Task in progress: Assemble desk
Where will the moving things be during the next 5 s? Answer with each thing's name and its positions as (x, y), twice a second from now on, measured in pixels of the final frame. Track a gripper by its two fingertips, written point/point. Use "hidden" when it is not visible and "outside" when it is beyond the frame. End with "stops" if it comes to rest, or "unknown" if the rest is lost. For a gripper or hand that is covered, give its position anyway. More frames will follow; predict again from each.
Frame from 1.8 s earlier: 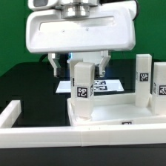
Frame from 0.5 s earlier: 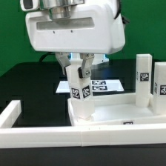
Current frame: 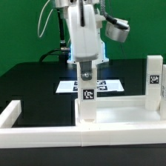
gripper: (85, 75)/(86, 79) (91, 74)/(89, 79) (85, 74)/(100, 81) (72, 76)/(102, 78) (74, 78)/(93, 79) (78, 78)/(86, 81) (86, 78)/(83, 81) (75, 79)/(91, 84) (72, 81)/(100, 84) (73, 82)/(100, 83) (80, 82)/(91, 84)

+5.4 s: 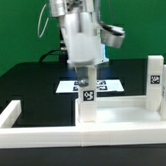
gripper: (82, 82)/(84, 85) (83, 81)/(82, 86) (86, 83)/(106, 87) (73, 77)/(106, 77) (81, 78)/(97, 79) (85, 78)/(94, 80) (99, 80)/(96, 83) (91, 80)/(98, 84) (83, 81)/(104, 83) (77, 82)/(100, 83) (81, 82)/(89, 84)

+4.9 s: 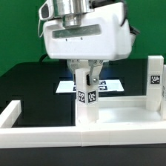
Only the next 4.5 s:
gripper: (80, 83)/(91, 84) (87, 82)/(84, 85) (89, 82)/(86, 86) (82, 84)/(98, 86) (70, 84)/(100, 83) (77, 84)/(88, 84) (82, 82)/(83, 85) (86, 82)/(80, 85) (89, 79)/(78, 86) (92, 49)/(79, 49)

